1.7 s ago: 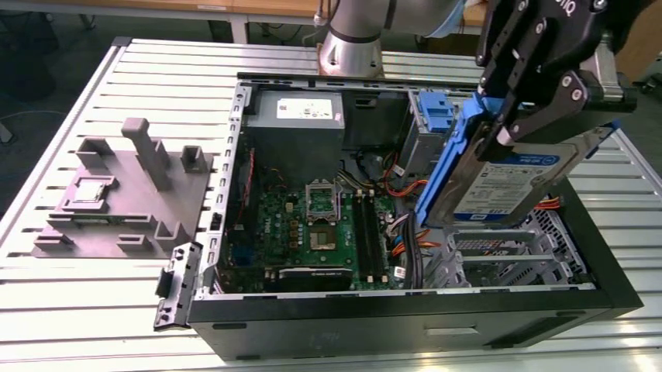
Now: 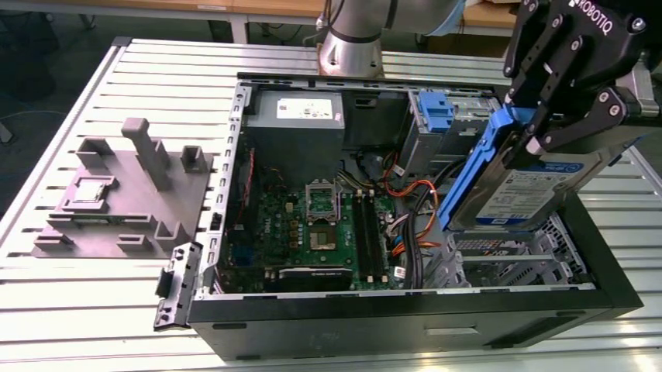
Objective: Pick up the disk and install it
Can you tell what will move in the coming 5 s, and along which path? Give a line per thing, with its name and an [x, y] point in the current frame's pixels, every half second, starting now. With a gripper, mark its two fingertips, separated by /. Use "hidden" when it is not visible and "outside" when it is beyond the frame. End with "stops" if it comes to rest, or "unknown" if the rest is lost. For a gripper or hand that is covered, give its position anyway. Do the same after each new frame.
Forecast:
hard disk in blue caddy: [531, 173] [534, 174] [538, 176] [541, 178] [544, 182] [545, 186] [547, 190] [547, 192] [546, 194] [545, 197] [543, 200]
gripper: [504, 138]/[514, 162] [504, 138]/[514, 162] [511, 139]/[522, 163] [517, 142]/[528, 166] [519, 146]/[530, 170] [521, 153]/[532, 177] [524, 157]/[535, 181] [525, 159]/[537, 183] [524, 162]/[535, 186] [523, 165]/[534, 190] [522, 168]/[533, 193]

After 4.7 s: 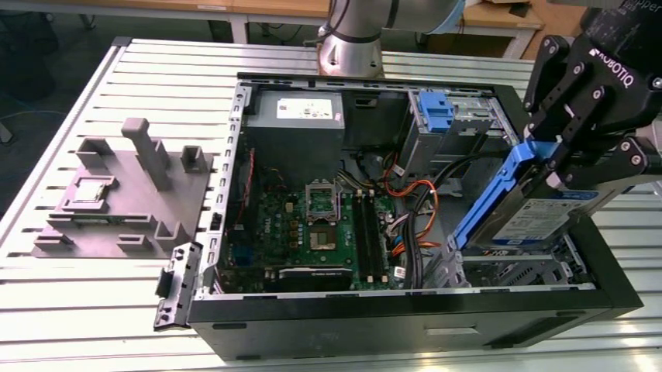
hard disk in blue caddy: [544, 198] [543, 200] [542, 202] [541, 203] [535, 208] [513, 233] [490, 258] [485, 262] stops
gripper: [523, 167]/[534, 191] [521, 169]/[533, 194] [520, 172]/[531, 196] [519, 174]/[529, 198] [519, 174]/[529, 198] [518, 173]/[530, 199] [515, 173]/[529, 204] [512, 183]/[523, 209] [511, 199]/[514, 206] [508, 208]/[508, 208] [504, 213]/[504, 213]

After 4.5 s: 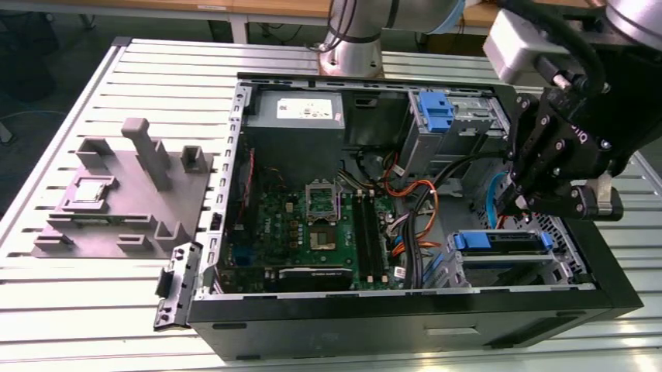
gripper: [508, 208]/[508, 208] [504, 213]/[504, 213] [500, 218]/[500, 218] [496, 223]/[496, 223] [494, 226]/[494, 226] [493, 226]/[493, 227] [493, 226]/[493, 227] [496, 226]/[496, 227] [505, 226]/[505, 227] stops

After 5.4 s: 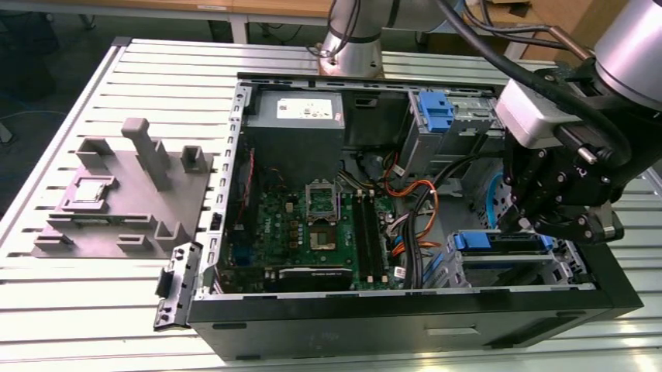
gripper: [509, 227]/[509, 227] [512, 227]/[512, 227] [519, 225]/[519, 225] [525, 221]/[525, 222] [530, 219]/[530, 219] [534, 217]/[534, 217] [537, 215]/[538, 215] [541, 214]/[541, 214] [545, 214]/[545, 214] stops

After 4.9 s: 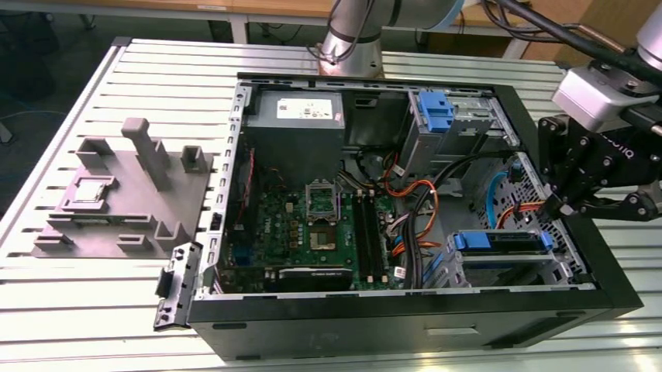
gripper: [548, 216]/[548, 216] [551, 216]/[551, 216] [552, 216]/[552, 216] [553, 216]/[553, 216] [556, 214]/[556, 214] [559, 208]/[559, 208] [552, 200]/[563, 208] [548, 196]/[569, 212] stops

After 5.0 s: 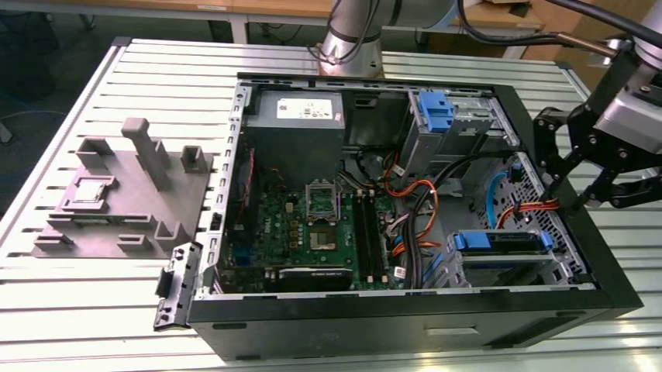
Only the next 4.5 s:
gripper: [549, 198]/[571, 212] [548, 199]/[572, 211] [549, 199]/[573, 211] [551, 200]/[574, 211] [559, 204]/[567, 208] [559, 204]/[565, 207] [551, 204]/[558, 207] stops

